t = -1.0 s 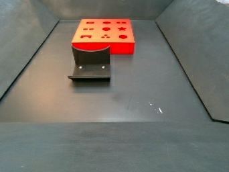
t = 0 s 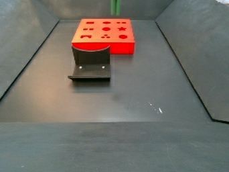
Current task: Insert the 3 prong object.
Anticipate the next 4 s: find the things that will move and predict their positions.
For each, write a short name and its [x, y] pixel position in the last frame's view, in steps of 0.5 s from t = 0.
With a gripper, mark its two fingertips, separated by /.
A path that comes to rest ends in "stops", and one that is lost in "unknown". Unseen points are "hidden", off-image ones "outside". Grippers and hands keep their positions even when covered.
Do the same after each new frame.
green three-prong peg: [116, 6] [109, 9] [104, 11] [101, 15] [102, 16] [103, 17] [105, 17] [105, 19] [104, 20]
robot gripper: outside outside outside outside outside outside [98, 6]/[111, 4] [97, 12]/[110, 10] [97, 17]/[109, 14]

